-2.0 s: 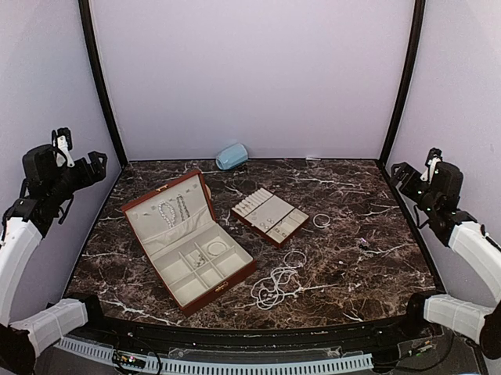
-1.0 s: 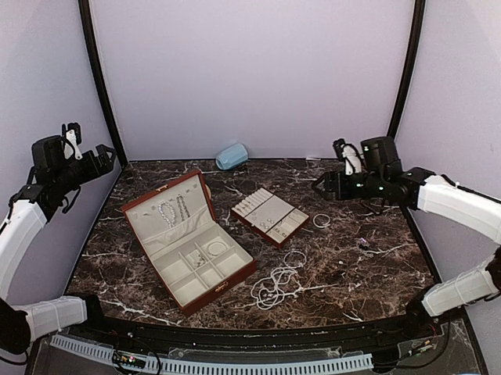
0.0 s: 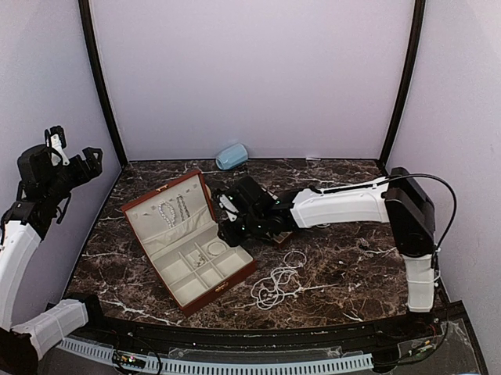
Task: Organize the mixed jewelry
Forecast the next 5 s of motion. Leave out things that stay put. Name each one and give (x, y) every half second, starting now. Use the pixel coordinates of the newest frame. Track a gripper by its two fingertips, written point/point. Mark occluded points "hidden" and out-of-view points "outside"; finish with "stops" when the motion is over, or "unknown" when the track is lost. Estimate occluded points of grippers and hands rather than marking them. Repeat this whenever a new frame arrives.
brown jewelry box with open lid: (189, 241) (189, 241) (189, 241) (194, 231) (200, 223) (204, 219) stops
robot's right gripper: (220, 236)/(231, 229) (219, 232)/(226, 228) (223, 231)/(224, 231) (227, 229)/(229, 228) (241, 221)/(243, 221) (232, 203)/(250, 204) (286, 202)/(302, 200) (298, 256)/(309, 252) (300, 259)/(308, 257) (303, 257)/(307, 256) (305, 254)/(306, 254)

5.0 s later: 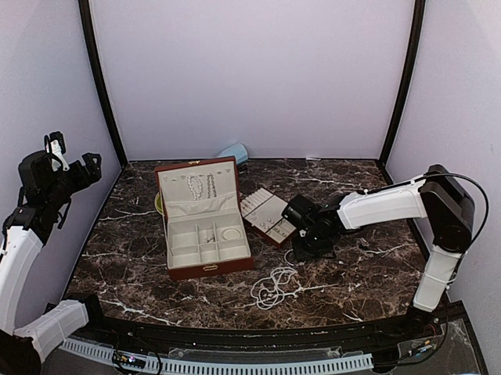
thin pearl bracelet: (295, 258) (299, 248) (286, 235) (246, 223) (224, 222) (205, 221) (202, 223) (204, 227) (200, 225) (195, 227) (190, 237)
robot's left gripper: (74, 168)/(99, 157) (75, 167)/(98, 157) (92, 170)/(114, 164) (90, 169)/(113, 162) (124, 177)/(142, 174) (148, 176)/(161, 172) (160, 184)/(172, 181) (164, 190)/(176, 190) (161, 192)/(177, 192) (148, 187)/(167, 185) (147, 191)/(166, 189)
robot's right gripper: (305, 254)/(306, 254) (309, 245)/(309, 245) (297, 230)/(298, 230) (256, 221)/(257, 221) (234, 223)/(235, 223) (213, 216)/(214, 216) (205, 220)/(205, 220) (213, 226)/(214, 226) (206, 215)/(206, 215) (204, 223)/(204, 223) (196, 230)/(197, 230)

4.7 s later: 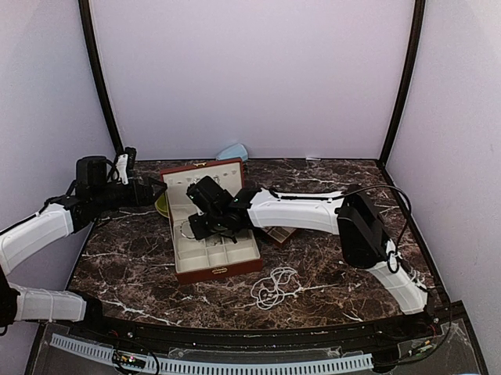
brown jewelry box with open lid: (211, 221) (211, 221) (211, 221) (211, 221) (209, 224) (203, 231) (198, 238) (196, 243) (193, 249) stops
thin pearl bracelet: (191, 230) (189, 244) (189, 244) (189, 244) (188, 248) (187, 260) (186, 271) (186, 278) (186, 285) stops
robot's left gripper: (147, 188)/(166, 186) (147, 191)/(166, 189) (141, 187)/(161, 185) (138, 186)/(159, 183) (138, 185)/(159, 183) (111, 172)/(136, 171) (104, 171)/(130, 169) (95, 160)/(122, 156) (102, 159)/(128, 153) (99, 167)/(124, 160) (97, 167)/(122, 160)
robot's right gripper: (199, 226)/(199, 226) (192, 232)/(201, 228) (197, 218)/(211, 213) (245, 232)/(261, 228) (245, 228)/(253, 225) (246, 227)/(248, 226) (231, 233)/(233, 231) (221, 243)/(228, 233) (256, 188)/(275, 182) (328, 211)/(341, 212) (327, 214)/(335, 213)

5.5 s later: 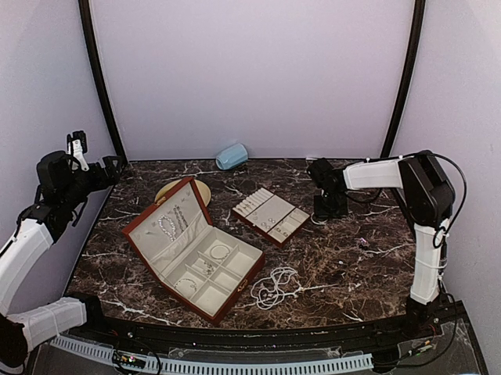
white bangle: (319, 218) (325, 212) (319, 214) (285, 224) (249, 235) (240, 253) (239, 261) (241, 265) stops
robot's right gripper: (328, 216)/(329, 216) (332, 215)/(332, 215) (335, 209)/(335, 209) (292, 210)/(293, 210) (250, 234)/(250, 234) (246, 243)/(246, 243) (244, 248)/(244, 248) (246, 254)/(246, 253) (246, 257)/(249, 254) (235, 248)/(239, 245) (285, 206)/(291, 204)

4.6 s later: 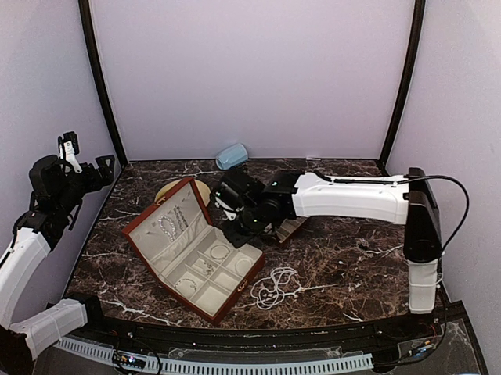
thin metal charm bracelet: hidden (357, 215) (357, 215) (357, 215) (357, 215) (357, 215) (357, 215) (355, 215) (354, 216) (356, 212) (340, 207)
robot's right gripper: (232, 235)/(236, 232) (322, 208)/(328, 207) (358, 209)/(364, 209) (354, 208)/(359, 207) (351, 211)/(356, 210) (352, 213)/(356, 213) (354, 212)/(358, 212) (353, 216)/(357, 216) (354, 216)/(354, 216) (359, 209)/(359, 208) (350, 205)/(350, 205)

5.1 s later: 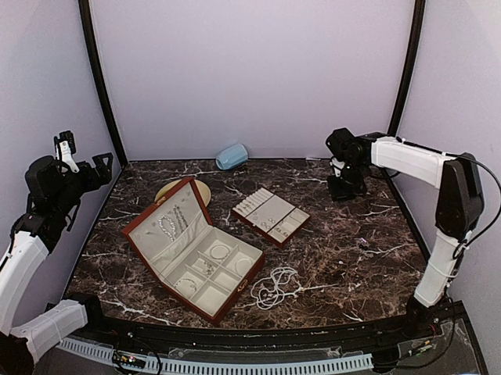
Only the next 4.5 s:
thin metal charm bracelet: (333, 206) (276, 215) (229, 255) (209, 280) (208, 296) (210, 299) stops
robot's right gripper: (339, 200)/(339, 200) (277, 211)/(277, 211) (229, 250)/(229, 250) (209, 274)/(209, 274) (210, 289)/(210, 289) (213, 287)/(213, 287) (210, 290)/(213, 285) (201, 258)/(207, 251) (247, 211)/(256, 206) (266, 215)/(277, 208)

